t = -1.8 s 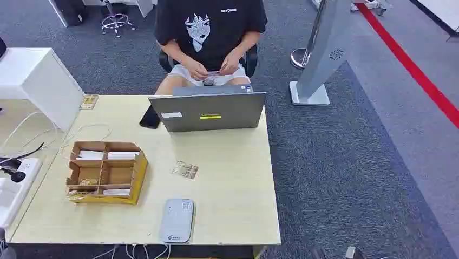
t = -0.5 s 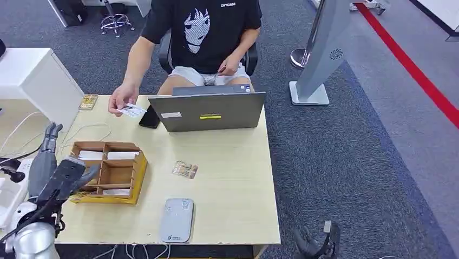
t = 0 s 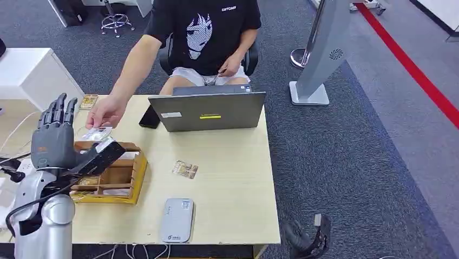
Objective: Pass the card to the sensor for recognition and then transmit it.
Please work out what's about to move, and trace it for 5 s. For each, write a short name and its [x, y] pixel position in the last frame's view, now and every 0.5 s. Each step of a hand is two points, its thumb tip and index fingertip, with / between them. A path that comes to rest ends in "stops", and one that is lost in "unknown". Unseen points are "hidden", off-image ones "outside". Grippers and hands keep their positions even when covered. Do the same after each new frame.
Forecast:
white ID card: [97, 134] [92, 119] [118, 137] [154, 166] [171, 186] [178, 198] [181, 203] [179, 205] [179, 206] [179, 207] [146, 169]
gold patterned card: [222, 72] [221, 73] [215, 69] [147, 133] [108, 186] [111, 194] stops
left robot hand: [87, 148]/[75, 99] [90, 128]/[89, 107] [120, 143]/[124, 134] [157, 171]/[160, 164] [174, 191]/[177, 182] [182, 202]/[185, 193] [185, 207]/[188, 200] [184, 210]/[186, 201] [185, 213]/[187, 204] [185, 215]/[188, 206] [153, 175]/[155, 166]
human hand on the left: [105, 125]/[95, 127] [101, 113]/[92, 116] [167, 81]/[163, 86] [146, 126]/[143, 133] [107, 181]/[103, 190] [108, 188]/[103, 204] [120, 91]/[109, 98] [122, 99]/[118, 108] [124, 100]/[120, 108] [126, 102]/[122, 108] [122, 99]/[118, 106]
human hand on the right: [221, 69]/[219, 75] [220, 70]/[219, 76] [215, 65]/[213, 73] [222, 72]/[223, 79] [230, 80]/[233, 85] [231, 79]/[234, 85] [229, 79]/[240, 84] [219, 70]/[221, 77] [218, 73]/[219, 79] stops

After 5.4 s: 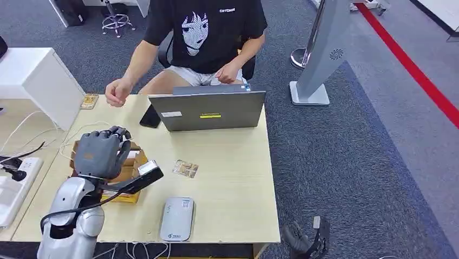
white ID card: [120, 139] [105, 124] [118, 102] [105, 103] [101, 102] stops
left robot hand: [127, 143]/[128, 134] [106, 127]/[108, 119] [112, 134]/[110, 104] [115, 177]/[119, 137] [109, 197]/[113, 156] [105, 212]/[110, 171] [104, 212]/[107, 171] [101, 208]/[102, 167] [105, 208]/[104, 167] [107, 203]/[107, 176] [109, 197]/[110, 187]
human hand on the left: [119, 97]/[115, 104] [105, 109]/[111, 126] [113, 99]/[110, 108] [108, 94]/[103, 97] [158, 77]/[151, 83] [210, 63]/[206, 72] stops
human hand on the right: [217, 75]/[218, 81] [222, 77]/[223, 84] [222, 77]/[224, 84] [218, 75]/[219, 82] [212, 72]/[210, 79] [208, 67]/[203, 76] stops

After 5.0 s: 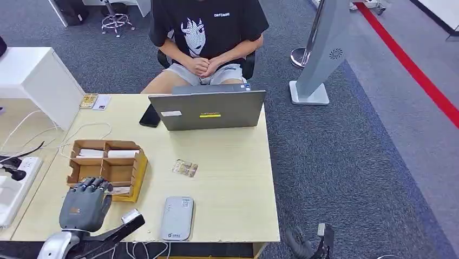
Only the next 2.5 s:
gold patterned card: [110, 194] [110, 194] [99, 152] [89, 116] [82, 106] [82, 108]
left robot hand: [109, 197]/[110, 187] [109, 198]/[110, 190] [97, 156]/[99, 147] [85, 120]/[87, 110] [76, 111]/[78, 99] [77, 112]/[80, 100]
right robot hand: [288, 231]/[297, 228] [288, 230]/[296, 227] [285, 228]/[293, 224] [282, 225]/[289, 221] [278, 224]/[283, 219] [278, 224]/[283, 219]
human hand on the left: [209, 62]/[205, 71] [209, 62]/[205, 71] [182, 67]/[179, 75] [144, 75]/[143, 84] [79, 89]/[84, 108] [79, 89]/[84, 109]

